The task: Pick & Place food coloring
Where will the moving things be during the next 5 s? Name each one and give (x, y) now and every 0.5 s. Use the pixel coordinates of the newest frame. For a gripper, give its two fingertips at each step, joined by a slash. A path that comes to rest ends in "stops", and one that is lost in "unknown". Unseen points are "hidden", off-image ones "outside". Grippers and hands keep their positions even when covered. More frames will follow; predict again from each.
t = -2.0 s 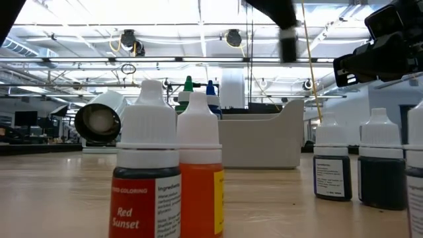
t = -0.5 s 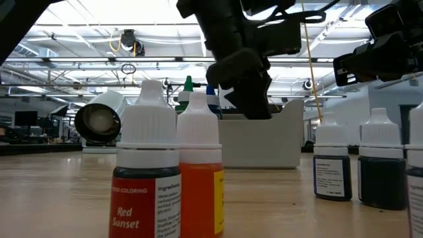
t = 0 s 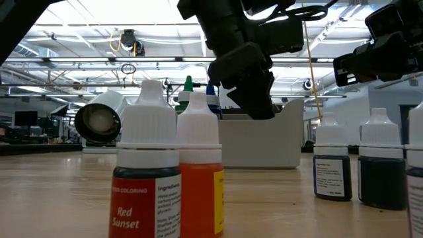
robot's left gripper: (278, 132)/(278, 134) (281, 130)/(282, 133) (235, 21)/(233, 15) (150, 4)/(149, 3) (131, 44)/(131, 43) (120, 40)/(120, 40) (105, 43)/(105, 43) (108, 61)/(108, 61) (110, 67)/(109, 66) (110, 66)/(109, 65) (111, 59)/(110, 58)
robot's right gripper: (340, 58)/(340, 58) (340, 59)/(340, 59) (340, 59)/(340, 59) (339, 50)/(339, 50) (337, 43)/(337, 43) (335, 42)/(335, 42) (334, 46)/(334, 46) (324, 51)/(324, 51) (313, 60)/(313, 60) (318, 68)/(318, 68) (339, 71)/(339, 71)

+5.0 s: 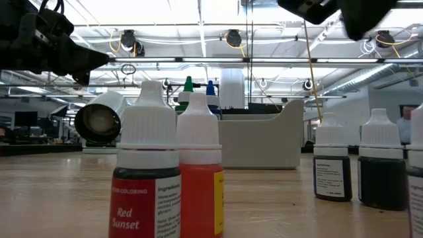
dark green bottle with white cap: (381, 161) (381, 161) (381, 161) (381, 161) (382, 161) (382, 161) (382, 161) (386, 161) (394, 162) (396, 106) (368, 51)
robot's right gripper: (339, 71)/(339, 71) (318, 66)/(308, 79) (356, 128)/(339, 136) (354, 149)/(337, 155) (352, 168)/(336, 172) (349, 164)/(332, 168) (351, 165)/(334, 169) (354, 166)/(335, 168) (357, 168)/(351, 169) (375, 127)/(366, 131) (366, 72)/(357, 78)

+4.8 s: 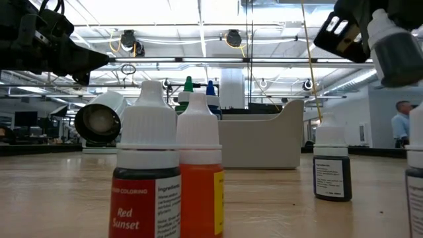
dark green bottle with white cap: (393, 50) (331, 52) (269, 55) (258, 101) hidden hidden hidden hidden hidden hidden hidden
white tiered organizer: (230, 135) (230, 135) (230, 135) (230, 135) (231, 135) (239, 135) (248, 134) (255, 134) stops
green-capped bottle: (188, 111) (188, 111) (188, 111) (188, 111) (189, 111) (197, 111) (207, 112) (215, 112) stops
blue-capped bottle: (210, 113) (210, 113) (210, 113) (210, 113) (212, 113) (219, 113) (229, 114) (236, 114) stops
robot's right gripper: (368, 76)/(359, 83) (362, 73)/(354, 79) (269, 45)/(267, 47) (259, 100)/(259, 100) (266, 115)/(266, 115) (270, 121)/(270, 120) (273, 122)/(273, 122) (278, 124)/(278, 124) (276, 124)/(276, 122) (266, 66)/(264, 68) (300, 36)/(300, 37)

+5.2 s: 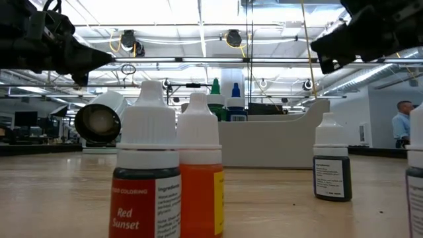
robot's left gripper: (113, 58)/(113, 57) (104, 19)/(104, 18) outside outside (349, 43)/(376, 21) (349, 45)/(372, 19) (356, 113)/(380, 117) (339, 140)/(355, 155) (342, 146)/(356, 163) (337, 149)/(349, 166) (337, 151)/(346, 164)
robot's right gripper: (311, 46)/(311, 46) (330, 52)/(330, 52) (331, 51)/(331, 51) (330, 47)/(330, 47) (339, 40)/(339, 40) (344, 35)/(344, 35) (344, 37)/(344, 37) (344, 37)/(344, 37) (344, 38)/(344, 38) stops

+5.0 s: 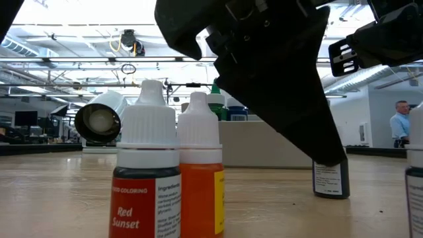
dark bottle with white label: (330, 157) (324, 143) (313, 128) (295, 111) (280, 99) (275, 103) hidden hidden hidden hidden hidden
blue-capped bottle: (236, 114) (236, 114) (236, 114) (236, 114) (236, 114) (235, 114) (231, 114) (230, 115) (229, 115) (226, 115) (223, 115)
robot's left gripper: (337, 151)/(346, 164) (343, 154)/(345, 158) (319, 28)/(319, 26) (290, 62)/(290, 61) (286, 98)/(287, 98) (280, 102)/(280, 102) (271, 122)/(272, 123) (271, 121)/(272, 123) (272, 123)/(272, 125) (284, 34)/(283, 31) outside
robot's right gripper: (344, 41)/(344, 41) (341, 43)/(341, 43) (340, 44)/(340, 44) (340, 45)/(340, 45) (335, 46)/(335, 46) (336, 57)/(336, 57) (337, 59)/(337, 59) (337, 59)/(337, 59) (337, 59)/(337, 59) (336, 57)/(336, 57) (343, 36)/(343, 36)

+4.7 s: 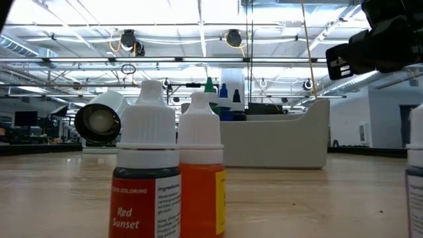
robot's left gripper: outside outside (121, 23)/(121, 23) (112, 61)/(112, 61) (119, 69)/(118, 68) (119, 69)/(118, 67) (120, 61)/(119, 60) (120, 58)/(119, 56) stops
robot's right gripper: (335, 52)/(335, 52) (341, 37)/(341, 37) (335, 39)/(335, 39) (335, 42)/(335, 42) (320, 41)/(320, 41) outside (286, 41)/(286, 41) outside outside outside/(381, 39) outside/(412, 146)

